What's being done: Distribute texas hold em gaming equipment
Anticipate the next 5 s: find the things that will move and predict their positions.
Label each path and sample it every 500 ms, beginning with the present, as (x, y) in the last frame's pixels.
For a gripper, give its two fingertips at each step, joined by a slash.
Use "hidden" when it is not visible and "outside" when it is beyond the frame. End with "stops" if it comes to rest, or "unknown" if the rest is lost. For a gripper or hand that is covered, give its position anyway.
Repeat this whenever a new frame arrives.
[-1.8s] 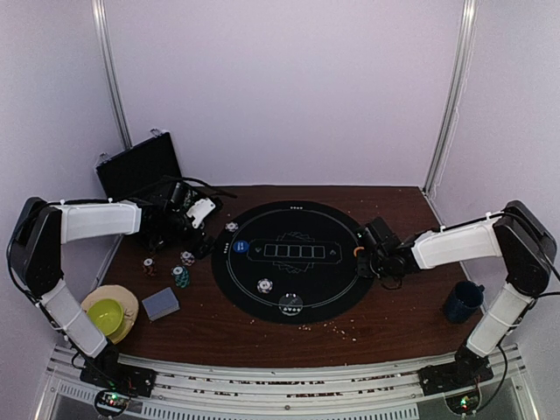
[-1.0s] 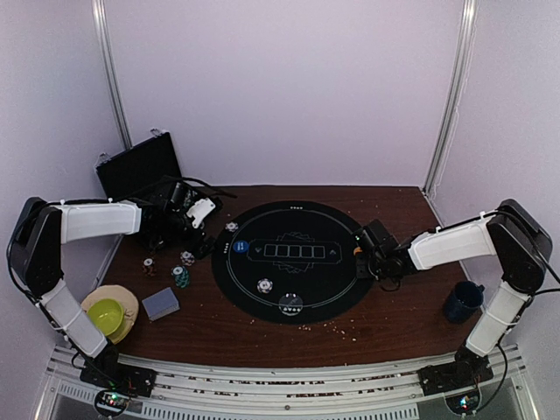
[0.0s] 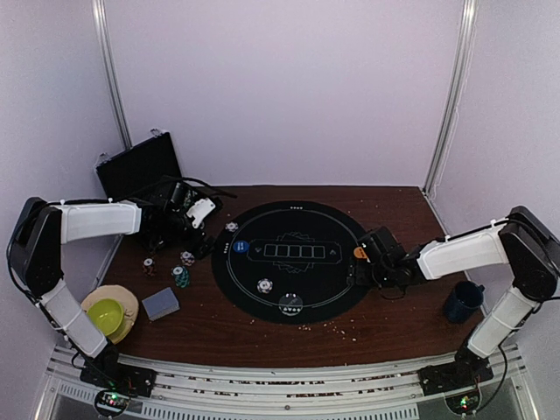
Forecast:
right gripper: (348, 284)/(350, 268) (347, 284)/(348, 268) (345, 284)/(347, 268) (345, 272)/(347, 255) (346, 276)/(347, 256) (350, 277)/(349, 258) (351, 277)/(350, 258) (352, 276)/(352, 260) (355, 275)/(355, 262) stops

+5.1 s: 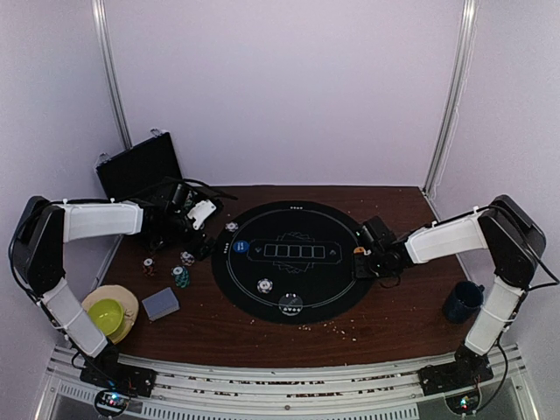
left gripper: (199, 257)/(213, 246) (199, 257)/(213, 246) (188, 256)/(202, 244) (161, 251)/(175, 241) (162, 262)/(175, 252) (170, 278)/(184, 268) (174, 281)/(185, 273) (174, 278)/(184, 270) (174, 276)/(183, 269) (174, 274)/(182, 267) (173, 265)/(181, 257)
right gripper: (357, 276)/(357, 264) (355, 277)/(355, 263) (347, 279)/(347, 260) (336, 280)/(336, 258) (328, 288)/(327, 265) (322, 296)/(319, 274) stops

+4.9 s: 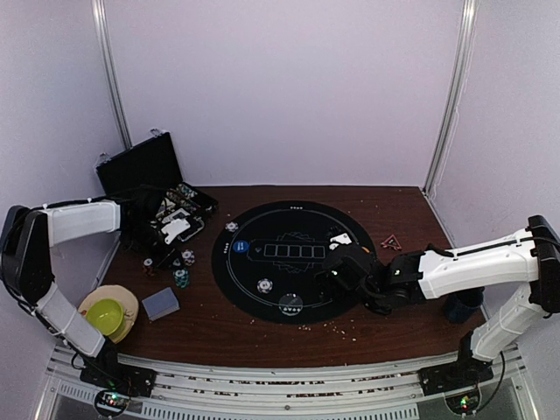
green poker chip: (177, 262) (182, 248) (204, 237) (218, 228) (222, 230) stops
left gripper: (172, 267)/(181, 259) (177, 253)/(186, 245) (200, 241)/(208, 233) (213, 233)/(222, 225) (217, 235)/(226, 227) (220, 236)/(229, 228) (221, 235)/(231, 228) (214, 230)/(227, 220) (195, 237)/(208, 227) (172, 282)/(186, 272) (174, 287)/(188, 277)

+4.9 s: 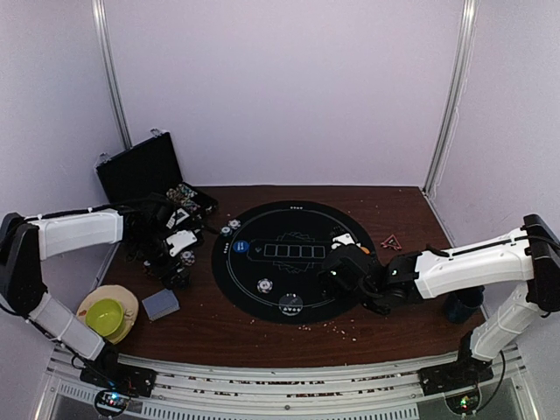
green poker chip: (180, 273) (180, 273) (180, 273) (180, 273) (179, 271) (193, 270) (208, 268) (241, 294) (248, 293) stops
left gripper: (173, 288)/(188, 278) (178, 284)/(188, 275) (176, 279)/(186, 270) (176, 278)/(185, 270) (175, 276)/(185, 268) (188, 274)/(198, 266) (201, 271)/(212, 264) (234, 297)/(246, 291) (242, 297)/(254, 290) (243, 298)/(256, 290) (239, 294)/(254, 285)
right gripper: (324, 296)/(321, 274) (324, 296)/(321, 274) (324, 296)/(321, 274) (324, 296)/(321, 274) (324, 296)/(321, 274) (325, 295)/(322, 273) (325, 293)/(323, 271) (335, 287)/(332, 265) stops

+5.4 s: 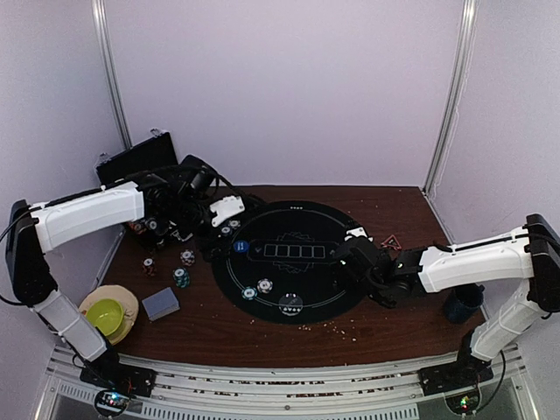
green poker chip: (179, 274) (179, 274) (179, 274) (179, 274) (179, 274) (179, 274) (179, 274) (179, 274) (179, 273) (177, 267) (204, 253)
left gripper: (211, 261)/(227, 252) (178, 259)/(194, 250) (155, 260)/(170, 252) (152, 266)/(168, 258) (162, 272)/(177, 263) (170, 277)/(183, 268) (173, 279)/(184, 270) (174, 278)/(184, 270) (174, 277)/(183, 269) (172, 271)/(181, 263) (199, 256)/(209, 249)

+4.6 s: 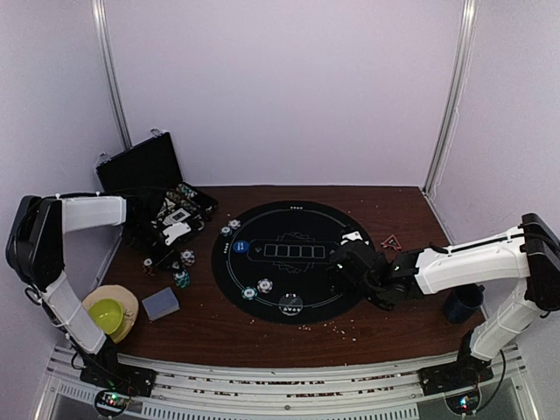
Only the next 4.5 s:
green poker chip: (176, 265) (215, 248) (285, 269) (307, 280) (306, 285) stops
left gripper: (172, 270)/(180, 262) (210, 252)/(219, 244) (281, 273)/(289, 265) (302, 284)/(313, 275) (287, 280)/(300, 270) (246, 253)/(261, 242) (226, 244)/(242, 234) (222, 251)/(237, 240) (222, 247)/(237, 235) (221, 245)/(237, 234)
right gripper: (332, 291)/(329, 269) (348, 278)/(345, 256) (378, 262)/(377, 238) (380, 260)/(379, 236) (367, 260)/(368, 236) (330, 263)/(330, 241) (306, 273)/(312, 256) (293, 287)/(310, 278) (296, 291)/(312, 281) (298, 292)/(313, 282)

